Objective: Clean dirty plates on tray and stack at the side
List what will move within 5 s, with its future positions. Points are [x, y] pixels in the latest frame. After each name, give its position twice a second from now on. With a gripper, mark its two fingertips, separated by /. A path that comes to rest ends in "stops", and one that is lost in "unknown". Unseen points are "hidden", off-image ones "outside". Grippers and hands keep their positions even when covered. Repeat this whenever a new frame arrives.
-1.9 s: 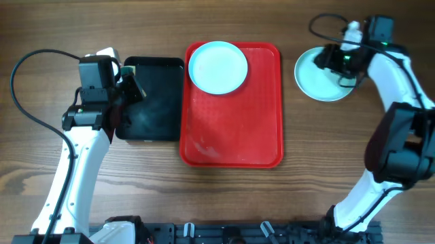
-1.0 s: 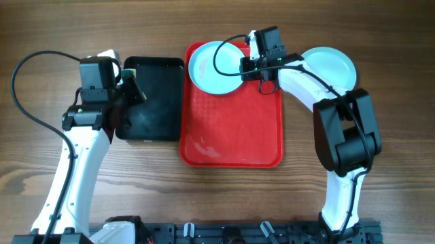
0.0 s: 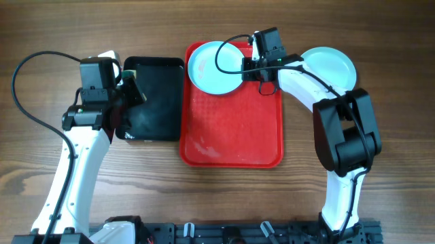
light blue plate: [217, 68] [217, 68] [217, 68] [220, 73] [230, 92] [235, 102] [236, 105] [236, 106] [236, 107] [235, 107] [232, 107]
yellow-green sponge: [133, 85] [139, 88] [142, 89] [142, 89] [142, 89] [144, 88] [148, 87] [153, 85] [157, 83] [165, 84] [194, 91]
robot's left gripper: [132, 86]/[133, 86] [136, 87]/[136, 87] [143, 88]/[143, 88] [143, 88]/[143, 88] [144, 88]/[144, 88] [145, 87]/[145, 87] [145, 87]/[146, 87] [146, 85]/[146, 85] [151, 75]/[151, 75] [165, 84]/[165, 84] [200, 91]/[200, 91]
robot's right gripper: [244, 69]/[249, 69] [243, 70]/[251, 70] [246, 68]/[246, 68] [245, 70]/[246, 70] [261, 94]/[261, 94] [265, 105]/[265, 105] [263, 107]/[269, 108] [254, 95]/[274, 96] [262, 95]/[276, 97] [261, 104]/[271, 105] [252, 106]/[263, 107]

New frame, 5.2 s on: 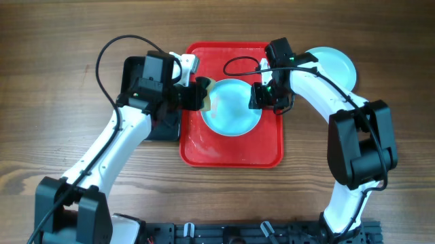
yellow-green sponge: [205, 94] [206, 97] [206, 97] [207, 98] [206, 99] [206, 99] [205, 99] [205, 99] [206, 99] [209, 102] [208, 107]
robot's left gripper: [205, 92]/[205, 92] [208, 95]/[208, 95] [208, 95]/[208, 95] [207, 97]/[207, 97] [206, 97]/[206, 97] [206, 98]/[206, 98] [206, 98]/[206, 98] [206, 98]/[206, 98] [205, 93]/[205, 93] [209, 99]/[209, 99] [209, 107]/[209, 107]
robot's right gripper: [250, 107]/[262, 107] [247, 111]/[257, 111] [248, 106]/[256, 106] [250, 106]/[257, 106] [251, 106]/[256, 106] [251, 109]/[256, 109] [252, 107]/[255, 107] stops

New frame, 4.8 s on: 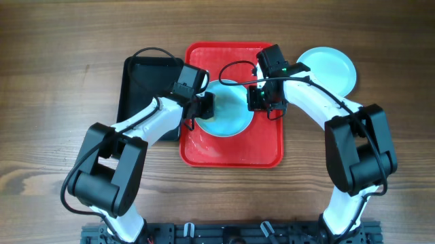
yellow-green sponge: [207, 107] [208, 106] [219, 108] [213, 100] [210, 96] [210, 97] [209, 99] [209, 99] [211, 98] [213, 96] [216, 98]
robot's left gripper: [209, 106]/[209, 106] [211, 105]/[211, 105] [224, 109]/[224, 109] [216, 92]/[218, 92] [204, 92]/[217, 92] [210, 95]/[212, 95] [206, 99]/[206, 99] [222, 106]/[223, 106] [227, 90]/[227, 90] [215, 93]/[215, 93] [209, 96]/[209, 96]

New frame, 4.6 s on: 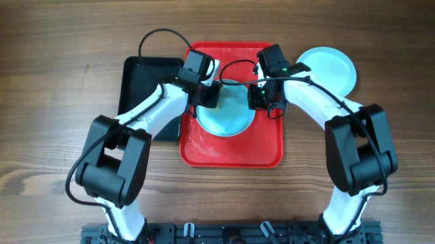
light blue plate: [226, 108] [225, 108] [223, 108] [223, 108] [223, 108] [222, 108] [222, 105] [222, 103] [219, 106] [217, 111] [219, 111]
yellow-green sponge: [213, 96] [217, 99] [220, 102] [220, 102] [219, 101] [217, 100] [215, 97] [213, 93] [201, 89] [173, 83] [133, 81]
robot's left gripper: [213, 95]/[213, 95] [211, 96]/[211, 96] [232, 107]/[232, 107] [213, 104]/[213, 104] [217, 113]/[217, 113] [221, 101]/[221, 101] [208, 100]/[208, 100] [214, 93]/[214, 93] [226, 104]/[226, 104] [169, 82]/[169, 82] [130, 80]/[130, 80]
robot's right gripper: [254, 105]/[254, 105] [253, 104]/[254, 104] [253, 104]/[253, 104] [252, 104]/[252, 104] [252, 104]/[252, 104] [252, 104]/[252, 104] [251, 104]/[252, 104] [252, 104]/[252, 104] [246, 106]/[246, 106] [242, 106]/[249, 106] [248, 107]/[248, 107]

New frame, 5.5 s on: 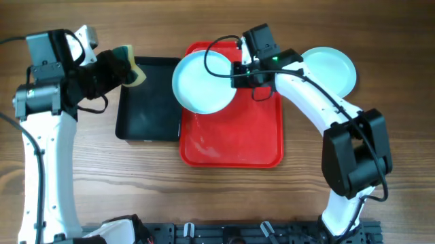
light blue plate: [205, 82] [180, 66] [155, 49] [135, 46] [137, 51] [179, 53] [270, 45] [327, 65] [327, 73] stops
yellow-green sponge: [131, 66] [128, 74] [125, 82] [122, 85] [122, 84] [124, 78] [136, 73] [150, 79] [149, 81] [153, 93] [155, 103]
robot's left gripper: [129, 66]/[129, 66] [119, 73]/[119, 73] [117, 83]/[117, 83] [120, 84]/[120, 84] [120, 84]/[120, 84] [118, 77]/[118, 77] [140, 71]/[140, 71] [153, 79]/[153, 79] [149, 80]/[149, 80] [153, 96]/[155, 96] [145, 93]/[160, 91]
robot's right gripper: [233, 78]/[234, 78] [182, 61]/[182, 61] [173, 32]/[173, 32] [150, 34]/[150, 34] [152, 35]/[153, 35] [196, 39]/[197, 39] [309, 48]/[309, 48] [362, 76]/[362, 76] [355, 81]/[360, 84] [351, 79]/[363, 86] [345, 56]/[365, 67]

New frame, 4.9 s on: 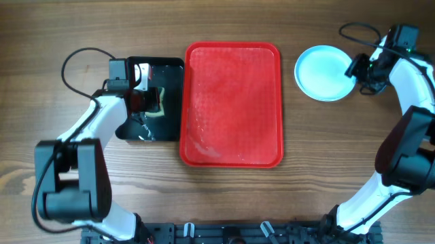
robot's left gripper: [151, 99]/[159, 99] [135, 87]/[165, 85] stops
robot's right gripper: [347, 70]/[363, 80] [343, 39]/[370, 52] [343, 39]/[370, 52] [336, 29]/[365, 39] [319, 23]/[368, 13] [317, 99]/[366, 84] [310, 121]/[351, 112] [302, 128]/[339, 120] stops

